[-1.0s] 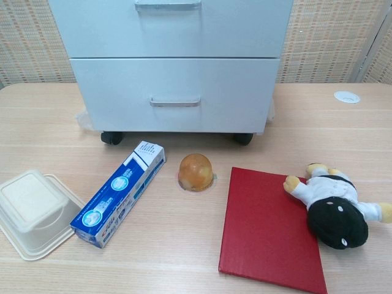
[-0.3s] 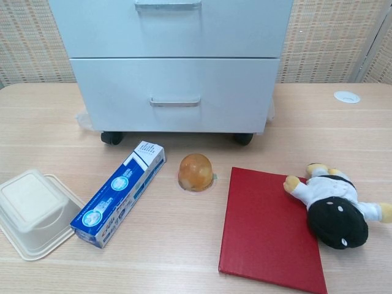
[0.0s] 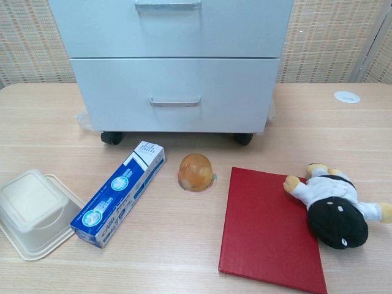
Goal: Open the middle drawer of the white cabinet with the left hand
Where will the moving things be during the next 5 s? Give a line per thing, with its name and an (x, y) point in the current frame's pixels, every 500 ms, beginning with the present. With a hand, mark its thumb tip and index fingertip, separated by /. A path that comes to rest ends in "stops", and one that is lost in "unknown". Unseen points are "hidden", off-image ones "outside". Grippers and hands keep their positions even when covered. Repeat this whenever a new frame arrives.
white cabinet middle drawer: (173, 28) (173, 28) (173, 28) (173, 28) (173, 28) (172, 29) (171, 31) (170, 34) (168, 37) (166, 40) (164, 43)
left robot hand: outside (17, 55)/(40, 37) (93, 29)/(118, 9) (126, 14)/(148, 0) (142, 13)/(161, 0) (146, 17)/(162, 4) (139, 19)/(157, 9) (126, 20)/(145, 12) (119, 24)/(140, 17) (112, 28)/(134, 22) (105, 32)/(129, 28)

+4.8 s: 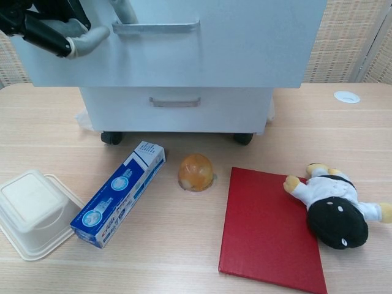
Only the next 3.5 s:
left robot hand: (108, 30)/(131, 26) (100, 36)/(126, 31) (81, 14)/(107, 9) outside outside outside outside outside

